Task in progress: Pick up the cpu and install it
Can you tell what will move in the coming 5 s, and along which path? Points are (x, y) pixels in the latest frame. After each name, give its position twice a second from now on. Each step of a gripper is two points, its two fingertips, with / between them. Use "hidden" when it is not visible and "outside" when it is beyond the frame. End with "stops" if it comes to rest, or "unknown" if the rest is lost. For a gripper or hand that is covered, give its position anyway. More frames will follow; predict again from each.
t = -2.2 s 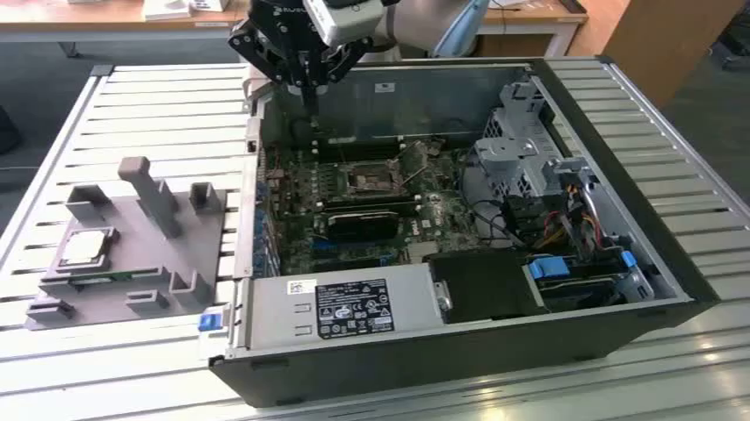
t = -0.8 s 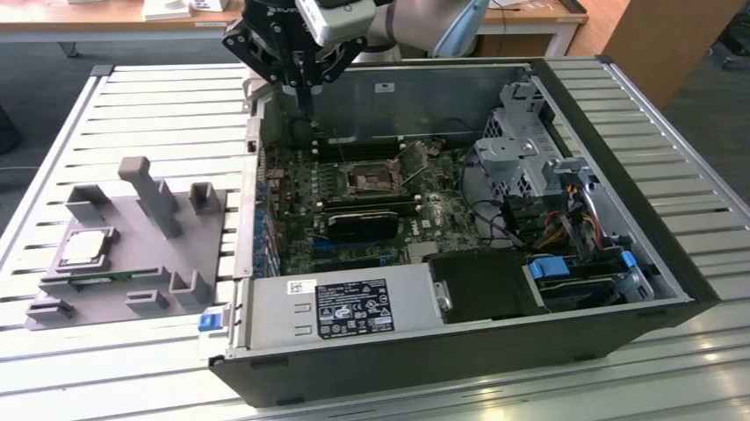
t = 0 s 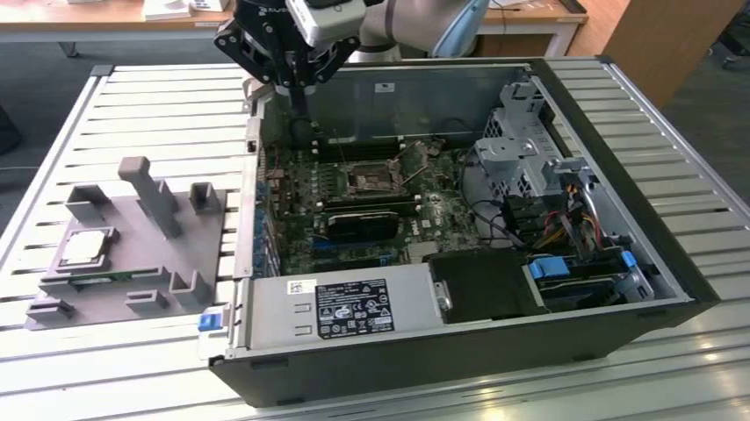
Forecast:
gripper: (303, 129)/(303, 129) (300, 130)/(299, 130) (296, 130)/(295, 130) (293, 130)/(292, 130) (291, 131)/(290, 131) (288, 131)/(287, 131) (285, 131)/(284, 131) (282, 131)/(282, 131) (280, 132)/(280, 132) stops

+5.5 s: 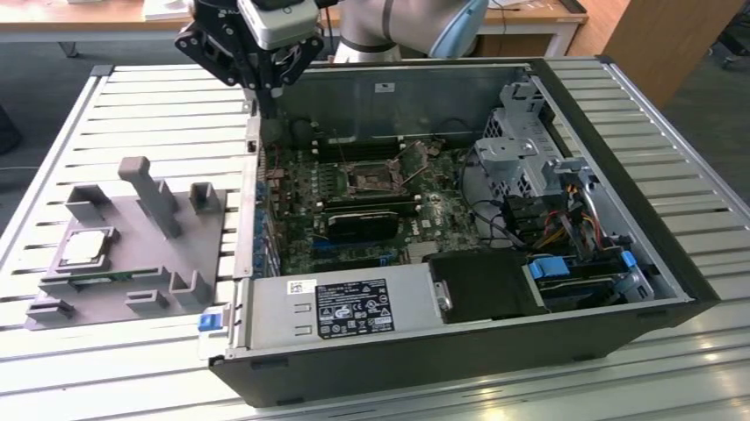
gripper: (274, 132)/(273, 132) (272, 132)/(271, 133) (270, 133)/(269, 133) (268, 133)/(267, 133) (265, 133)/(264, 133) (262, 133)/(262, 133) (260, 134)/(259, 134) (257, 134)/(257, 134) (255, 134)/(254, 134) stops

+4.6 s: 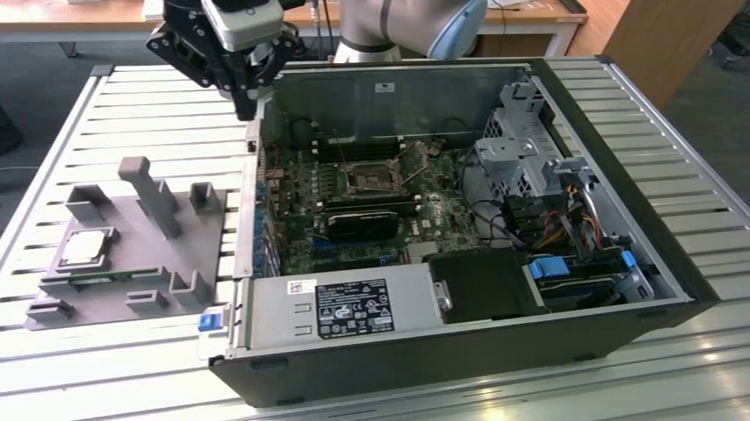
gripper: (252, 134)/(251, 134) (250, 134)/(249, 134) (247, 135)/(247, 135) (245, 135)/(244, 135) (242, 135)/(242, 135) (240, 135)/(239, 135) (238, 135)/(237, 135) (235, 136)/(235, 136) (233, 136)/(232, 136) stops

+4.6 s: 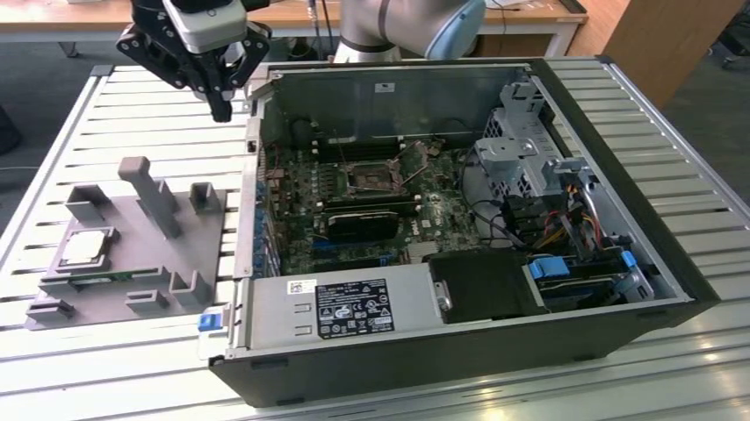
gripper: (230, 136)/(229, 136) (227, 136)/(226, 136) (224, 137)/(224, 137) (222, 137)/(221, 137) (219, 137)/(219, 137) (217, 137)/(216, 137) (214, 138)/(214, 138) (211, 138)/(211, 138) (209, 138)/(208, 138) stops

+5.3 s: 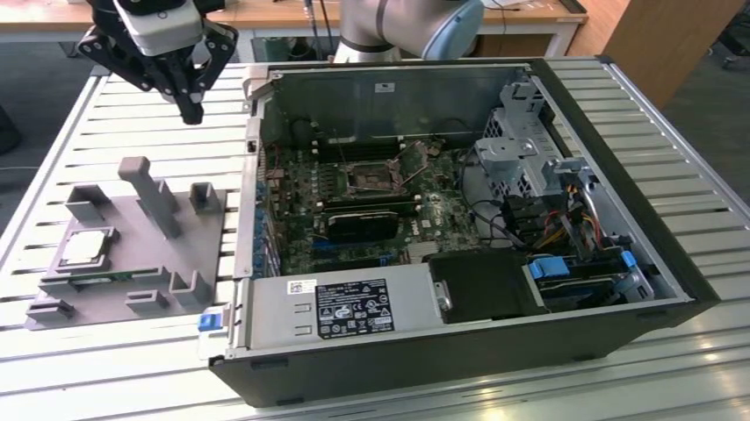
gripper: (201, 139)/(201, 139) (196, 139)/(196, 139) (192, 140)/(191, 140) (188, 140)/(187, 140) (185, 141)/(184, 141) (182, 141)/(181, 141) (176, 141)/(176, 141) (172, 142)/(171, 142) (167, 142)/(166, 142) (156, 143)/(156, 143) (146, 144)/(146, 144)

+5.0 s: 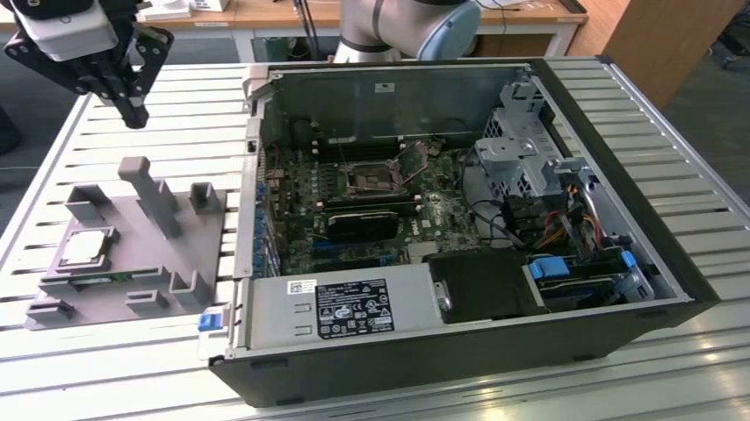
gripper: (146, 144)/(146, 144) (138, 145)/(137, 145) (129, 146)/(128, 146) (121, 147)/(120, 147) (114, 148)/(113, 148) (107, 148)/(106, 148) (100, 149)/(99, 149) (91, 150)/(90, 150) (81, 151)/(80, 151) (72, 152)/(71, 152) (60, 153)/(59, 153)

